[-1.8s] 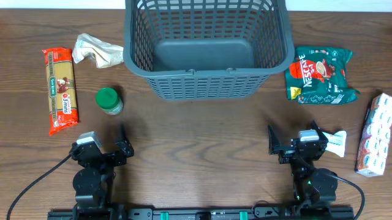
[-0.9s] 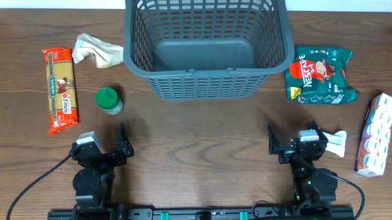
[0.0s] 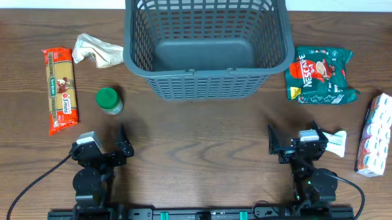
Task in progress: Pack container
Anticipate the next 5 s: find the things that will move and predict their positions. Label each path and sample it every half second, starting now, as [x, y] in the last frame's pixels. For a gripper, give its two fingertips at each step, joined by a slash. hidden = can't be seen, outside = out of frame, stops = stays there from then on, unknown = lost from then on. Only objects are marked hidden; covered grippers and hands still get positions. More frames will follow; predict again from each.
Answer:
right gripper: [269, 125]/[314, 121] [269, 125]/[314, 121] [269, 125]/[314, 121] [271, 126]/[314, 122] [277, 121]/[322, 122] [331, 67]/[380, 66] outside outside outside [295, 70]/[331, 67] [296, 72]/[332, 69]

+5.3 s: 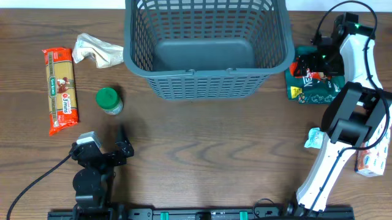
green Nescafe coffee bag: [320, 75] [322, 77] [321, 78] [323, 78] [324, 77] [333, 65] [357, 37] [318, 21] [236, 32] [233, 40] [214, 54]
right gripper: [296, 73]/[332, 71] [306, 75]/[329, 74] [299, 77]/[330, 75] [309, 78]/[328, 76] [312, 77]/[327, 75] [325, 67]/[338, 65] [353, 44]/[365, 43] [321, 29]/[332, 31] [244, 34]/[255, 38] [235, 45]/[246, 48] [237, 45]/[267, 45]

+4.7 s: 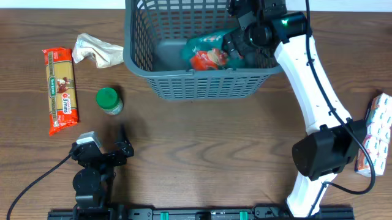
right gripper: [225, 49]/[256, 51] [245, 43]/[274, 40] [329, 51]/[348, 53] [375, 75]/[391, 79] [363, 111]/[390, 116] [355, 123]/[387, 127] [343, 114]/[375, 119] [353, 116]/[383, 122] [367, 128]/[390, 134] [369, 124]/[391, 134] [370, 124]/[391, 134]

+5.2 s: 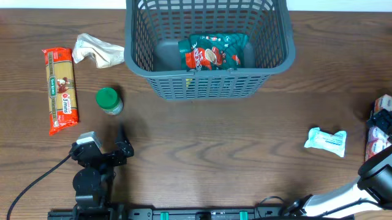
multipack of pocket tissues: [382, 135] [380, 136] [374, 128] [312, 78] [250, 29] [220, 23] [210, 46] [200, 60] [194, 58] stops
right gripper: [371, 125]/[391, 134] [369, 134]/[391, 141] [363, 134]/[387, 141] [316, 90]/[334, 85] [270, 47]/[281, 30] [244, 40]/[252, 19] [232, 58]/[239, 38] [234, 56]/[243, 35] [271, 42]/[287, 27] [333, 57]/[353, 57] [349, 108]/[365, 98]

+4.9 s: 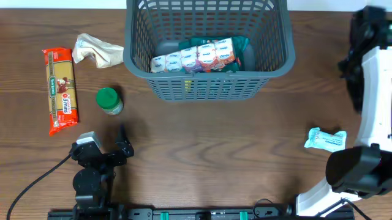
small light blue packet: [326, 141] [326, 141] [325, 139] [324, 142] [323, 141] [322, 139] [336, 105] [339, 41] [283, 29] [263, 48] [250, 59]
right gripper: [352, 98]/[371, 92] [336, 147]/[341, 122] [334, 159]/[337, 127] [336, 157]/[333, 127] [333, 151]/[330, 128] [330, 146]/[326, 129] [342, 111]/[339, 97] [343, 48]/[340, 34] [283, 37]/[284, 23] [256, 46]/[274, 42] [253, 38]/[279, 43]

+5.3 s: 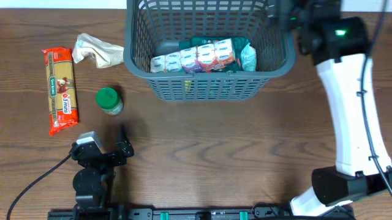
left gripper: [81, 136]/[122, 125] [81, 136]/[122, 125] [81, 136]/[122, 125] [69, 132]/[113, 121] [55, 121]/[98, 106] [64, 106]/[98, 84] [75, 101]/[108, 81] [84, 101]/[119, 86] [86, 103]/[121, 89] [88, 106]/[124, 93] [91, 109]/[126, 96]
right gripper: [273, 18]/[296, 27] [334, 27]/[352, 47] [371, 32]/[385, 59] stops

